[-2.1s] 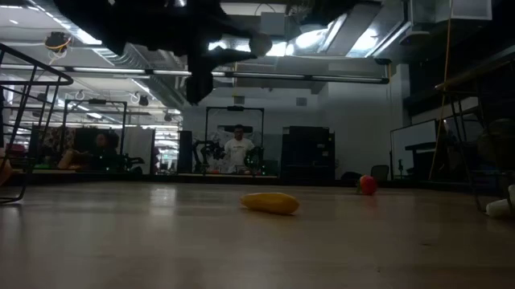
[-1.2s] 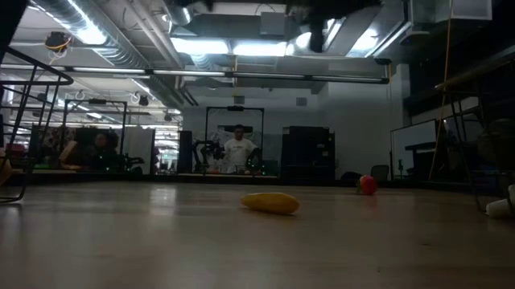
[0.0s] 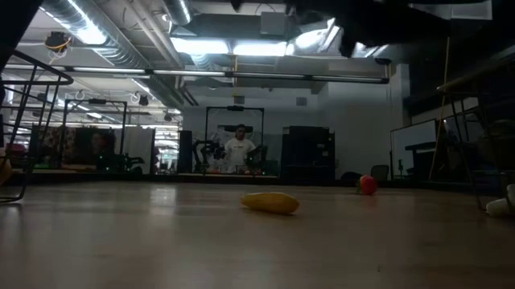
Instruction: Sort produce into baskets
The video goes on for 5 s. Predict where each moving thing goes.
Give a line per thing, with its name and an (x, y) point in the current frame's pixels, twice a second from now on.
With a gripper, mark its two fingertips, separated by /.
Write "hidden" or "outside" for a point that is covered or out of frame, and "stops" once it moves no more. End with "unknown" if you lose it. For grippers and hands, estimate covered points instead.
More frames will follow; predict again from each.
yellow corn cob: (270, 203) (270, 203) (271, 192) (274, 184) (287, 187) (299, 191) (365, 137) (417, 94) (466, 54) (496, 31) hidden
robot's left gripper: (459, 19)/outside (292, 36)/(276, 10) (282, 133)/(260, 126) (282, 201)/(272, 207) (282, 199)/(275, 203) (298, 190)/(297, 190) (349, 151)/(351, 150) outside outside (497, 12)/outside (461, 1)/outside

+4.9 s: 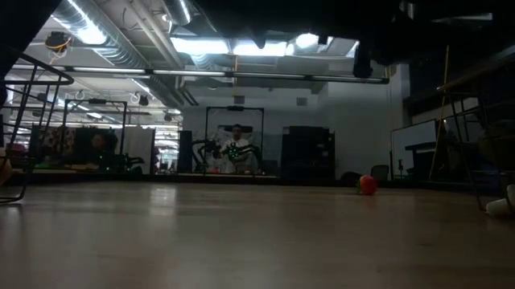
red strawberry: (367, 185) (367, 185) (367, 185) (367, 185) (367, 185) (367, 185) (367, 185) (367, 185) (367, 185) (359, 182) (327, 169)
robot's left gripper: (475, 23)/outside outside outside outside (130, 16)/(130, 16) (132, 37)/(132, 37) (133, 45)/(133, 44) (133, 45)/(133, 45) (133, 49)/(133, 49) stops
robot's right gripper: outside outside (373, 38)/(366, 45) (358, 104)/(358, 111) (358, 157)/(360, 159) (360, 170)/(361, 169) (363, 175)/(364, 173) (368, 193)/(368, 189) (367, 193)/(366, 189) (366, 192)/(366, 190) (306, 157)/(309, 164)

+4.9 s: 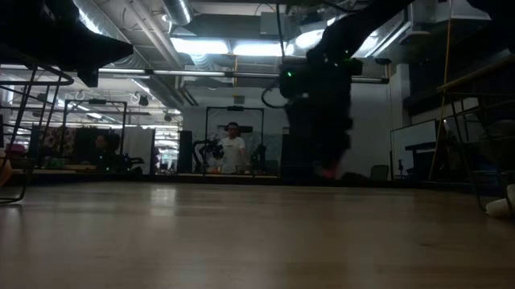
red strawberry: (327, 169) hidden hidden hidden (31, 26) (26, 71) (16, 127) (17, 139) (18, 144) stops
robot's left gripper: (133, 49)/(133, 49) (133, 55)/(132, 55) (133, 56)/(132, 55) (133, 57)/(132, 56) (132, 67)/(131, 67) (130, 81)/(129, 81) stops
robot's right gripper: (325, 169)/(328, 174) (214, 71)/(216, 85) outside outside outside/(30, 23) (12, 8)/(36, 33) (29, 26)/(60, 56) outside outside outside (341, 16)/(335, 31)

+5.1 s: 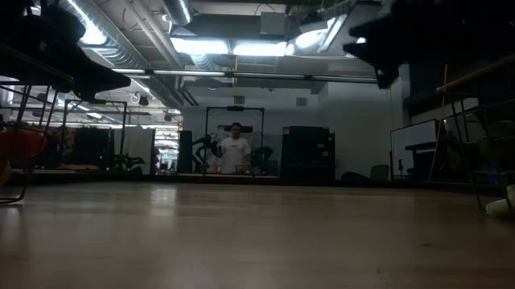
robot's left gripper: (130, 82)/(129, 82) (130, 82)/(129, 82) (136, 86)/(136, 86) (134, 77)/(134, 76) (121, 41)/(120, 41) (129, 56)/(129, 55) (136, 78)/(136, 78) (137, 82)/(136, 82) stops
robot's right gripper: (349, 28)/(343, 42) (385, 51)/(376, 66) (385, 67)/(377, 79) (396, 78)/(388, 89) (406, 68)/(397, 77) (415, 71)/(404, 79) (418, 78)/(407, 86) (422, 79)/(411, 86) (418, 90)/(410, 95) (426, 82)/(416, 89) (423, 68)/(413, 76)

